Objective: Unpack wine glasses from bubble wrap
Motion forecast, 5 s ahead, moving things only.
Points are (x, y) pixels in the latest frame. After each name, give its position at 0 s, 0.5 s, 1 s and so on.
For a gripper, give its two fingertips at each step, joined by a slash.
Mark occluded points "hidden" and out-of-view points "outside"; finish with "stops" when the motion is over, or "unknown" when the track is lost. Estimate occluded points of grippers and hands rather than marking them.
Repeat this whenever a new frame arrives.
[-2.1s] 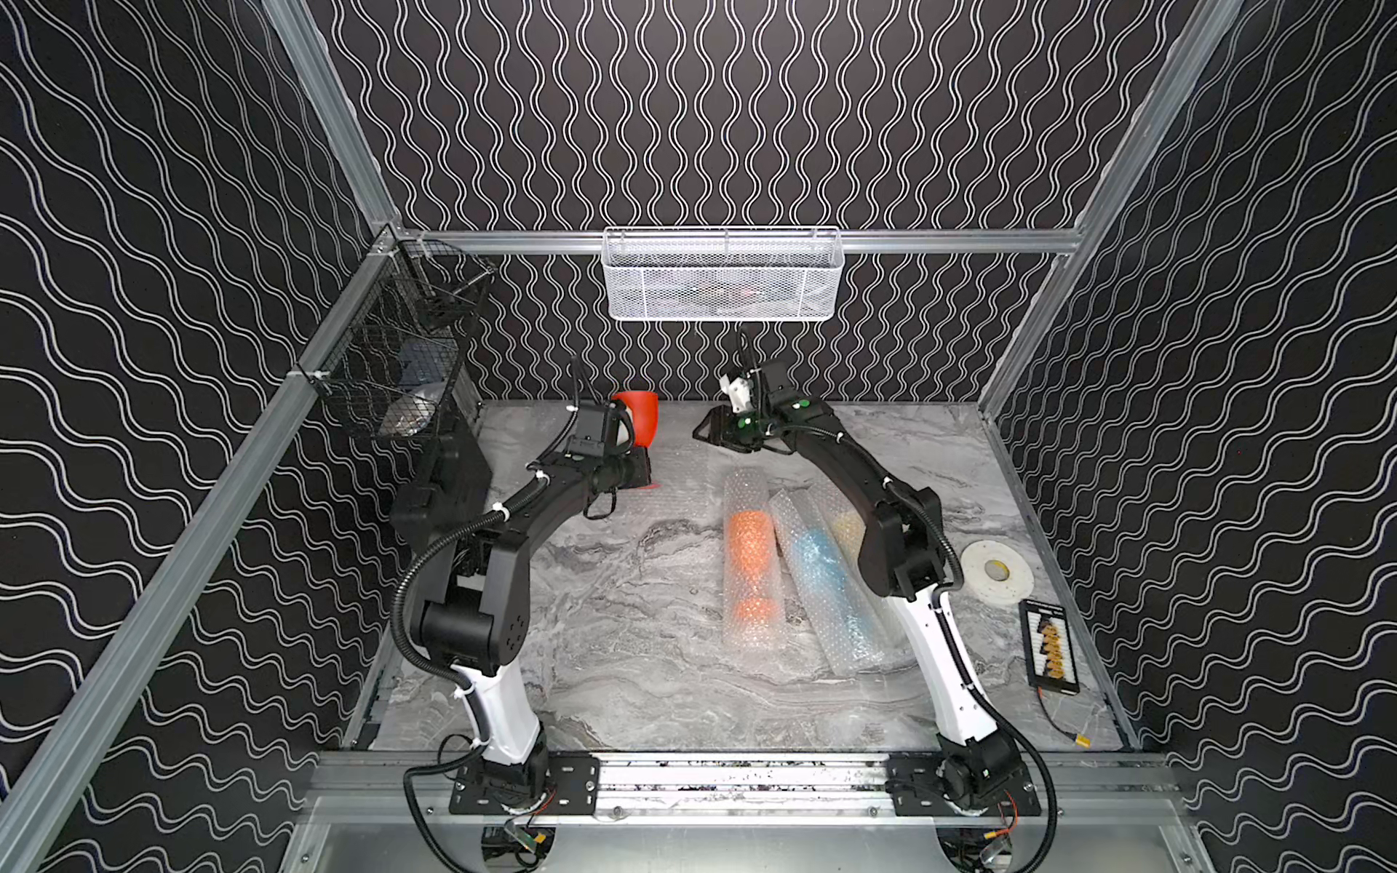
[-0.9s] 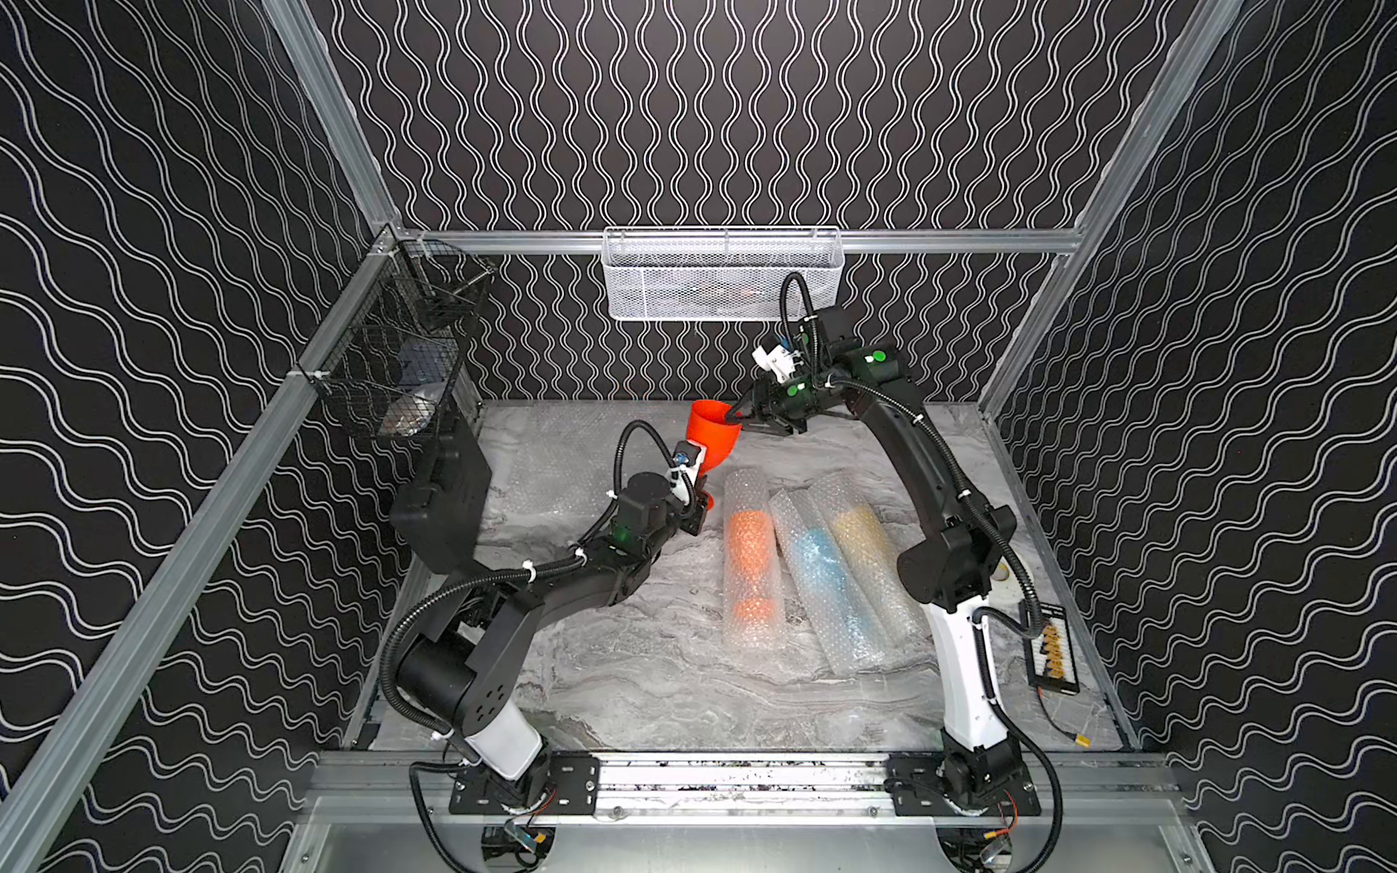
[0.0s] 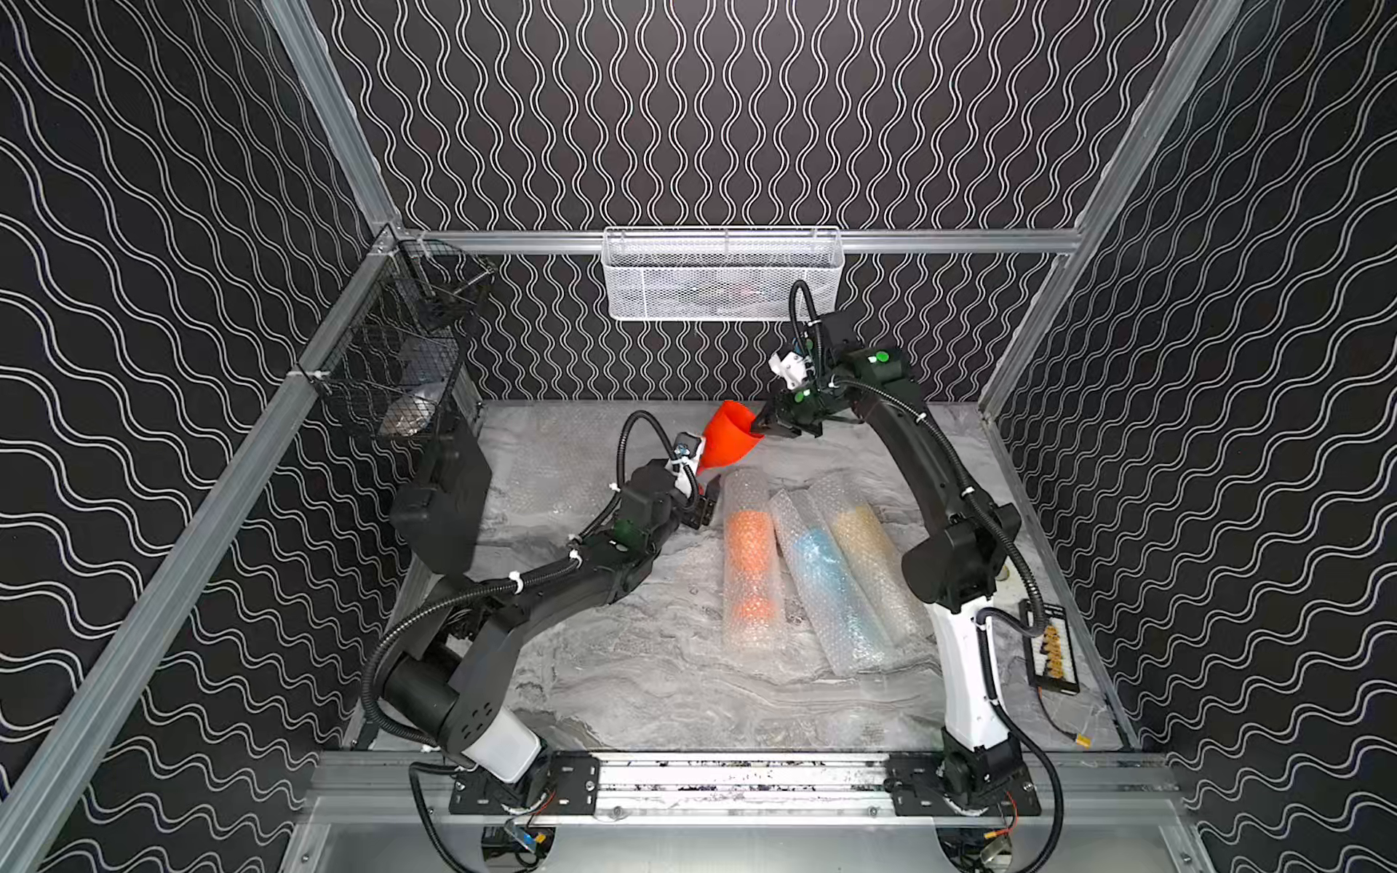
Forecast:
red wine glass: (723, 445) (746, 428) (746, 421) (744, 416) (742, 412) (740, 410) (732, 406) stops
robot's left gripper: (680, 461)/(719, 478) (670, 489)/(710, 496) (664, 506)/(704, 511) (666, 505)/(705, 510) (667, 505)/(706, 511) (667, 505)/(706, 511) (667, 502)/(707, 508) (675, 505)/(714, 511) (700, 530)/(736, 535) (729, 562)/(763, 573) (739, 561)/(773, 576)
robot's right gripper: (752, 429)/(753, 429) (777, 411)/(778, 411) (775, 395)/(776, 395) (772, 402)/(774, 402) (771, 401)/(776, 401) (763, 398)/(778, 399) (756, 388)/(773, 391) (755, 391)/(775, 394) (759, 437)/(779, 441) (769, 471)/(789, 475) (769, 474)/(790, 478)

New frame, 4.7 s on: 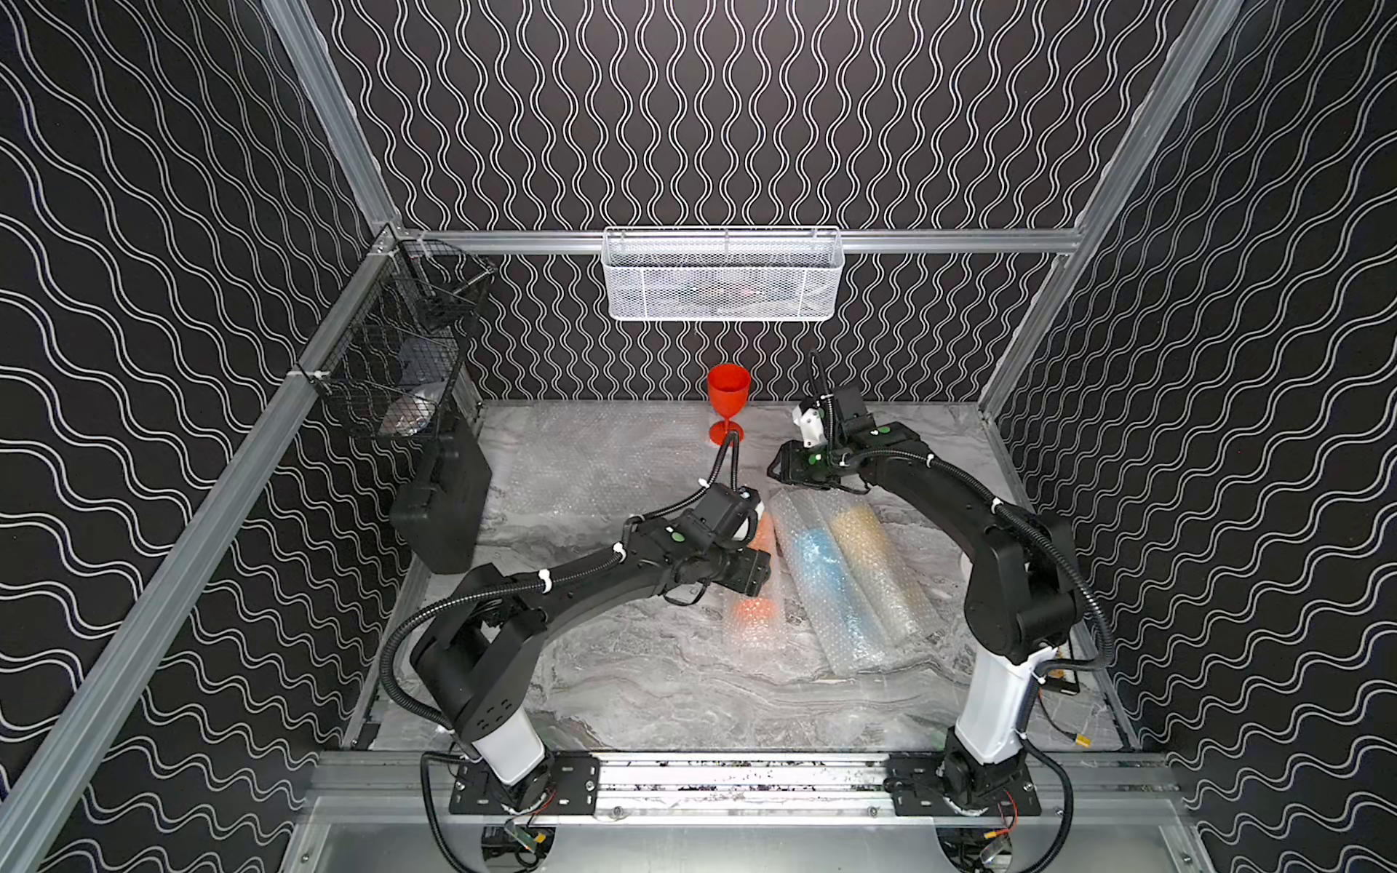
orange wine glass: (751, 565) (751, 565) (751, 567) (747, 577) (729, 592) (711, 601) stops
clear bubble wrap sheet: (753, 559) (753, 559) (751, 563) (747, 572) (729, 590) (709, 599) stops
robot's left gripper: (734, 561)/(769, 575) (744, 565)/(773, 579) (747, 572)/(759, 578) (750, 578)/(751, 579) (722, 599)/(723, 599) (691, 620)/(692, 620) (689, 619)/(690, 619) (692, 617)/(692, 617) (691, 619)/(692, 619) (689, 598)/(709, 603) (696, 586)/(718, 591)
robot's right gripper: (768, 472)/(789, 476) (769, 476)/(790, 479) (769, 479)/(791, 482) (772, 487)/(793, 491) (764, 513)/(784, 518) (747, 587)/(766, 589) (727, 588)/(745, 588) (724, 595)/(742, 593) (736, 595)/(742, 594) (740, 580)/(744, 580) (741, 581)/(750, 580)

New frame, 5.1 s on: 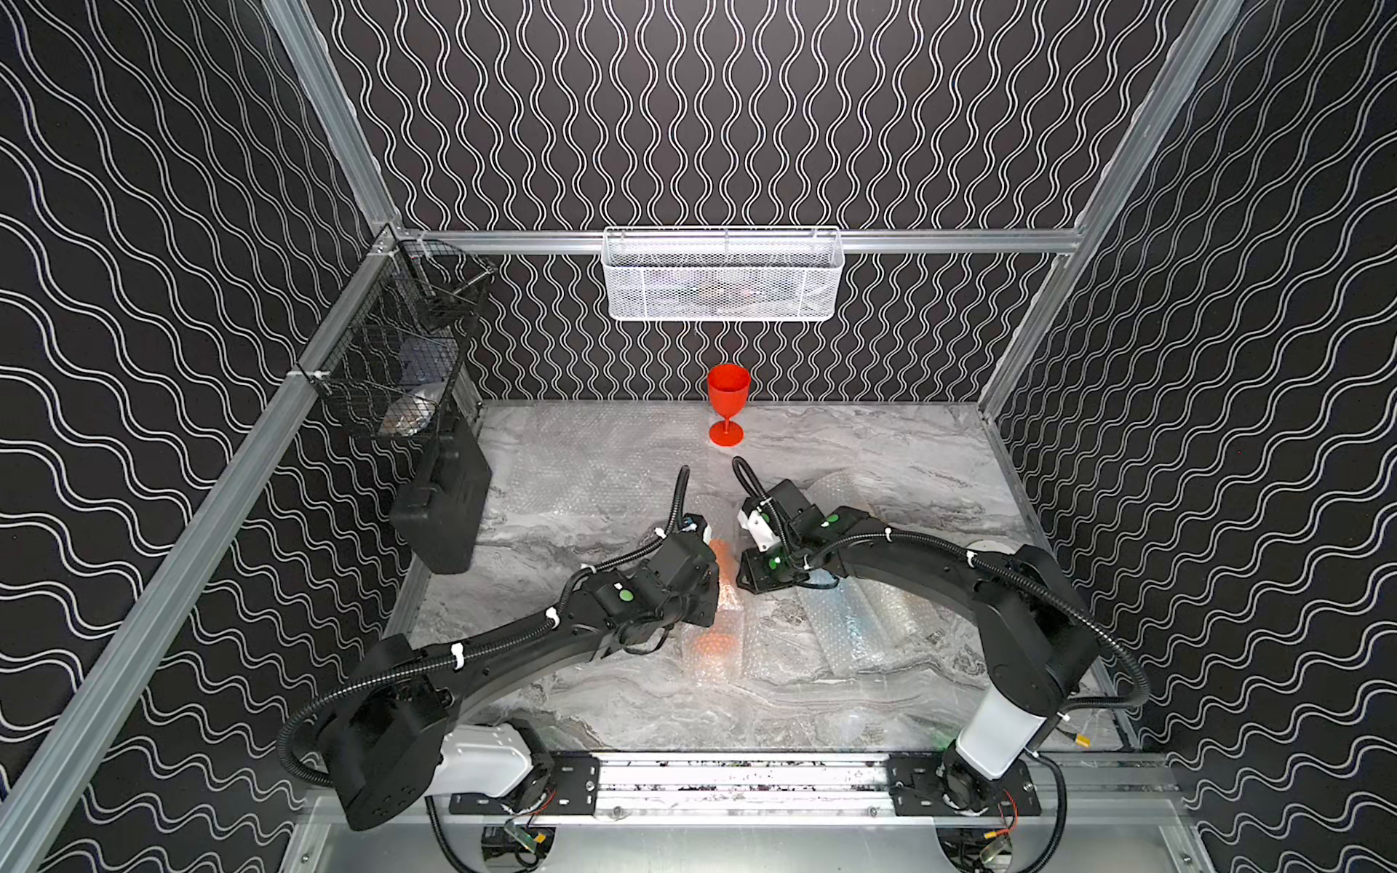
robot's left gripper: (696, 586)/(718, 591) (696, 588)/(719, 593) (696, 585)/(728, 592) (701, 563)/(732, 570) (710, 566)/(727, 572) (705, 565)/(706, 565) (699, 575)/(700, 575) stops

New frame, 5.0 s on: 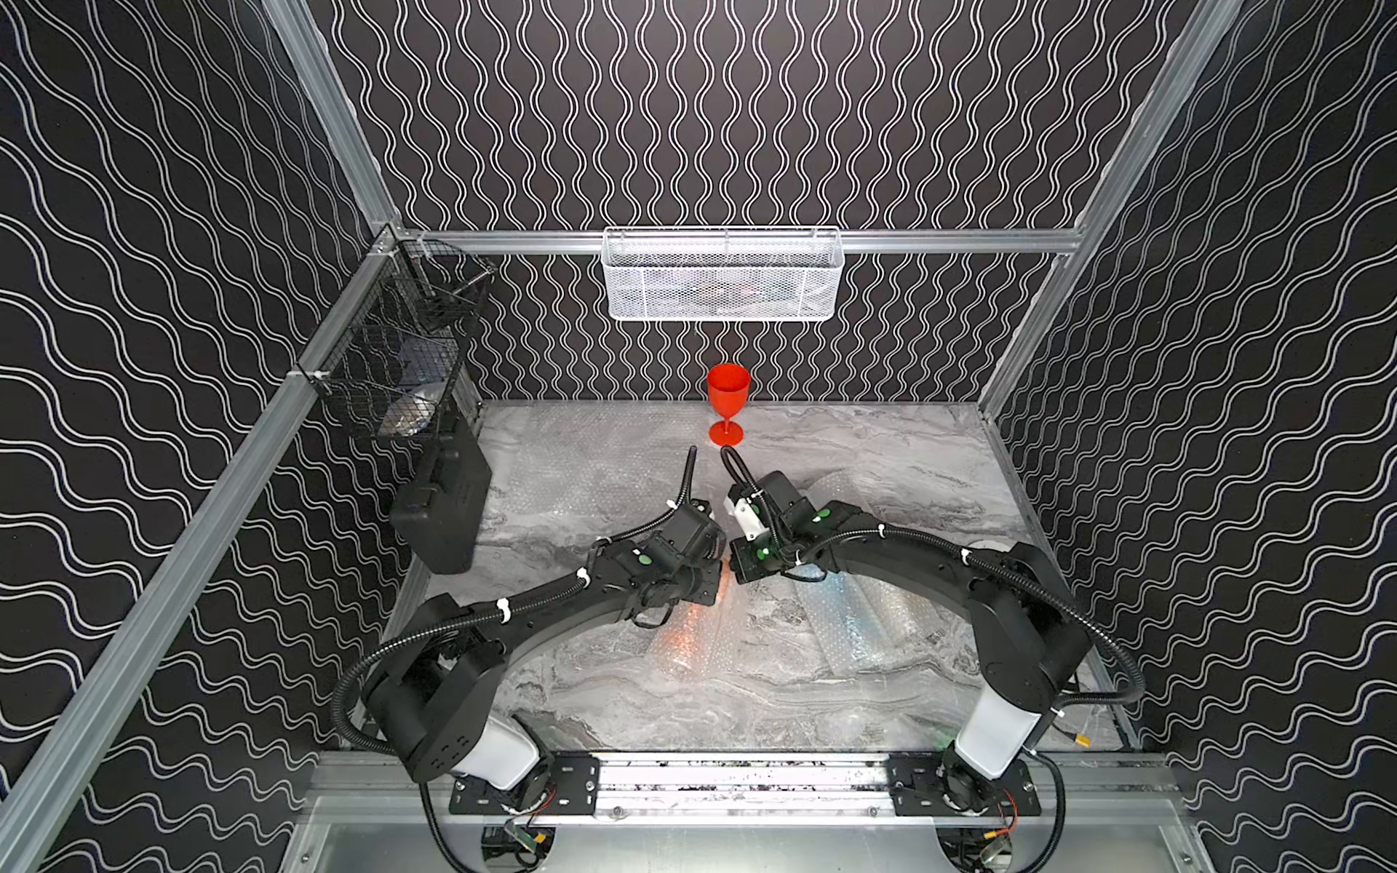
orange wine glass: (698, 598) (698, 598) (696, 598) (696, 598) (695, 601) (678, 610) (651, 622) (643, 624) stops
clear bubble wrap sheet: (701, 596) (701, 596) (698, 596) (698, 596) (699, 599) (693, 605) (676, 612) stops
robot's left gripper: (704, 577)/(705, 577) (702, 576)/(703, 576) (698, 575)/(699, 575) (690, 575)/(691, 575) (688, 576)/(689, 577) (661, 584)/(662, 585) (619, 602)/(620, 602) (600, 606)/(613, 605) (609, 579)/(635, 578) (636, 609)/(674, 614) (642, 624)/(664, 630)
robot's right gripper: (733, 565)/(734, 565) (734, 565)/(735, 565) (732, 564)/(733, 563) (733, 562)/(734, 562) (733, 564)/(734, 563) (723, 566)/(725, 565) (704, 576)/(705, 576) stops

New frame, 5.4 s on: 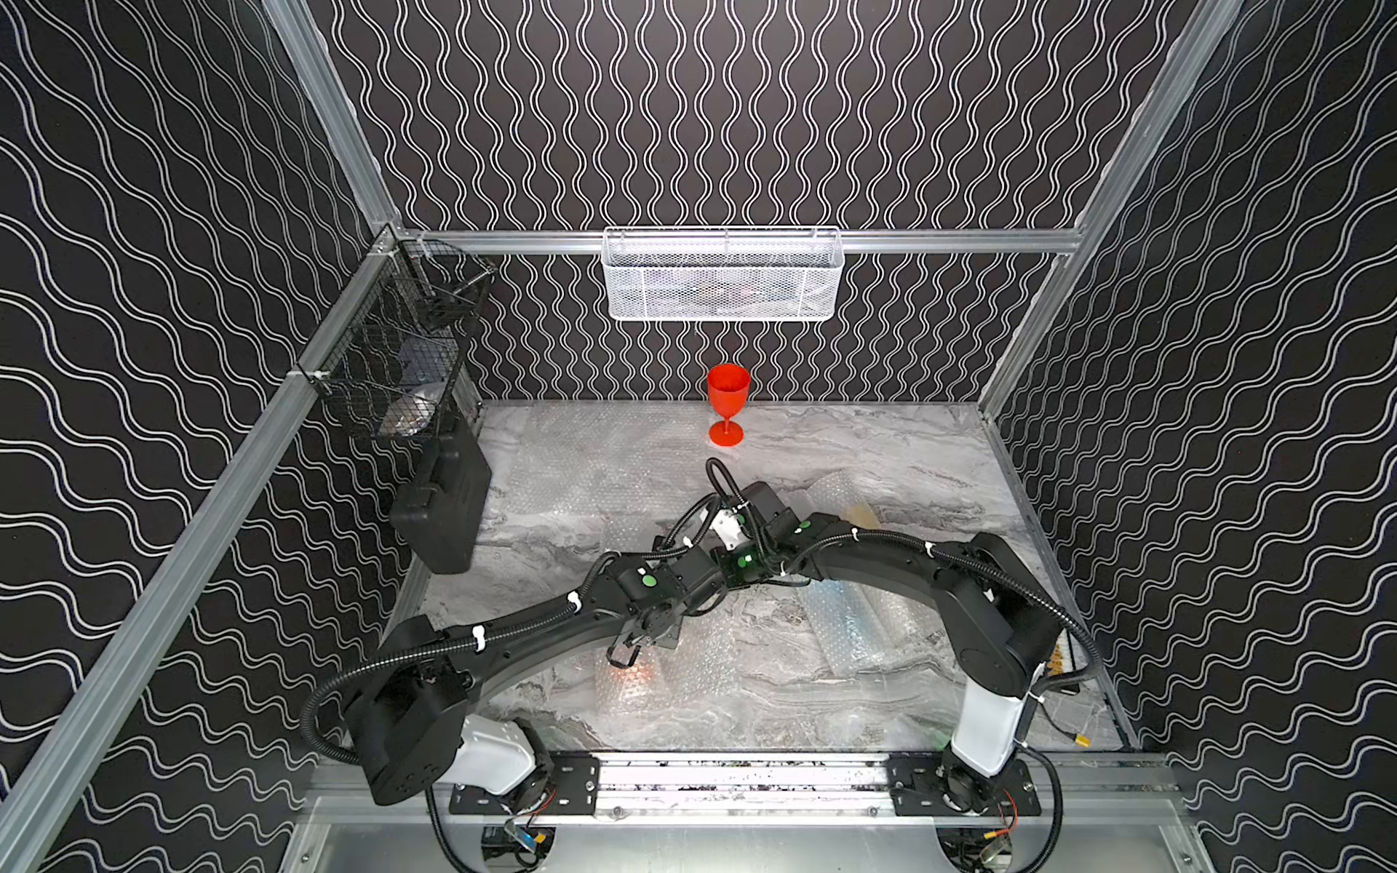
orange wine glass: (635, 624) (617, 622) (610, 617) (602, 607) (589, 601) (576, 596) (569, 594) stops
clear bubble wrap sheet: (666, 615) (657, 615) (644, 614) (624, 608) (610, 606) (598, 605) stops
robot's left gripper: (641, 619)/(643, 620) (600, 616)/(601, 616) (561, 614)/(562, 614) (531, 613)/(532, 612) (512, 615)/(513, 614) (500, 605)/(500, 604) (494, 603)/(495, 603) (491, 600)/(495, 594) (472, 571)/(483, 557) (519, 559)/(543, 539) (535, 576)/(572, 556)
robot's right gripper: (700, 583)/(702, 583) (700, 583)/(702, 583) (692, 582)/(694, 581) (680, 576)/(682, 576) (670, 579)/(673, 579) (664, 576)/(667, 576) (655, 574)/(657, 574) (650, 572)/(652, 572) (653, 571)/(656, 571) (653, 572)/(670, 571) (681, 569)/(701, 568)

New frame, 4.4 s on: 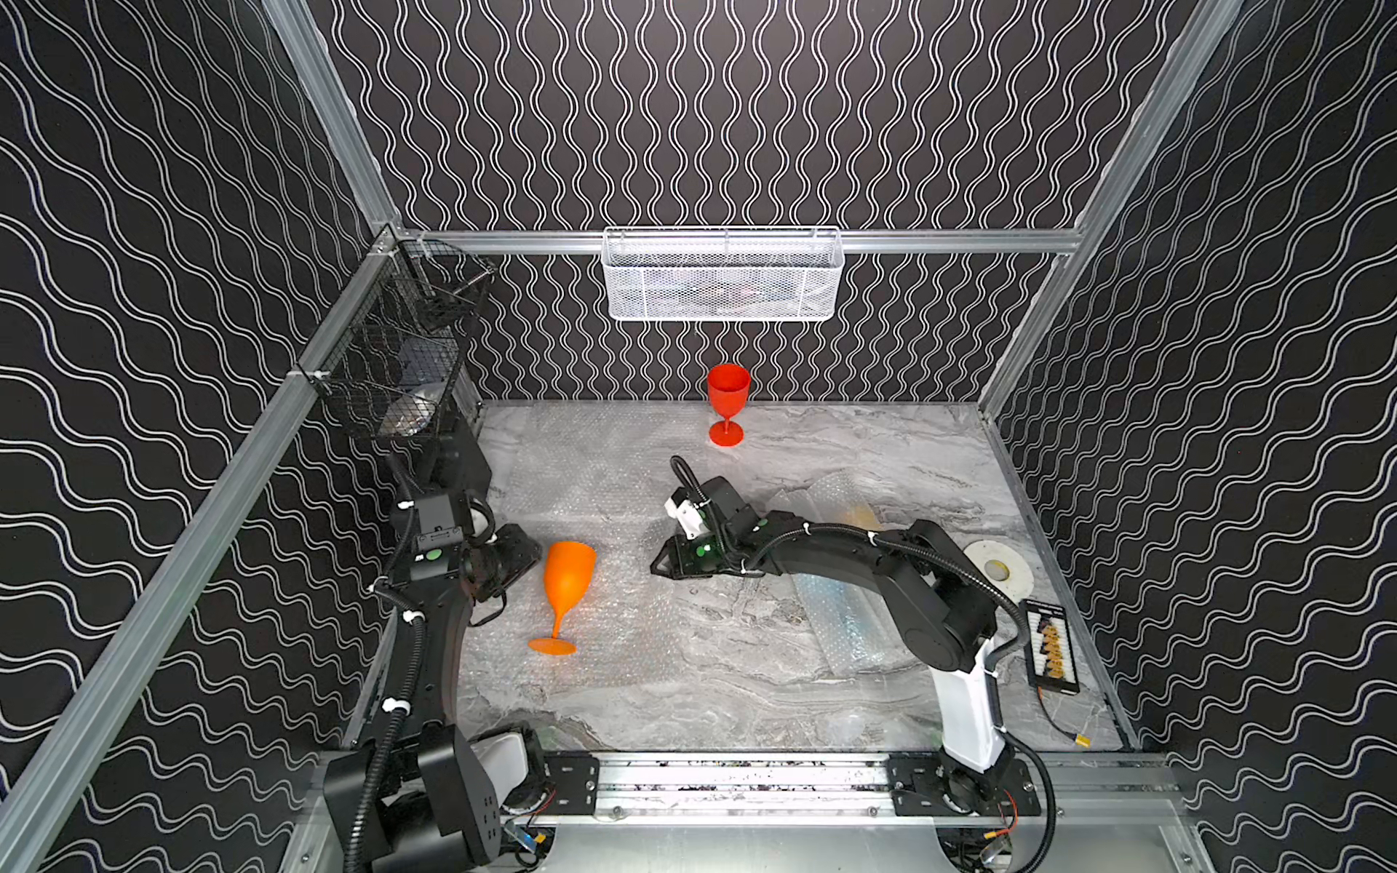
orange wine glass: (565, 591) (565, 591) (565, 591) (565, 591) (565, 591) (565, 591) (565, 591) (565, 591) (565, 586) (584, 564) (632, 547)
robot's left gripper: (519, 565)/(540, 547) (533, 571)/(569, 550) (561, 573)/(611, 566) (556, 561)/(607, 572) (548, 563)/(602, 580) (539, 571)/(595, 581) (543, 577)/(598, 584) (545, 580)/(593, 584) (548, 579)/(590, 582) (556, 545)/(600, 544) (615, 530)/(653, 525)
robot's right gripper: (651, 570)/(665, 570) (675, 568)/(694, 567) (693, 572)/(717, 572) (706, 573)/(731, 575) (702, 573)/(731, 575) (702, 575)/(732, 576) (701, 574)/(730, 576) (699, 573)/(728, 574) (699, 572)/(728, 573) (698, 571)/(727, 572) (697, 557)/(726, 558)

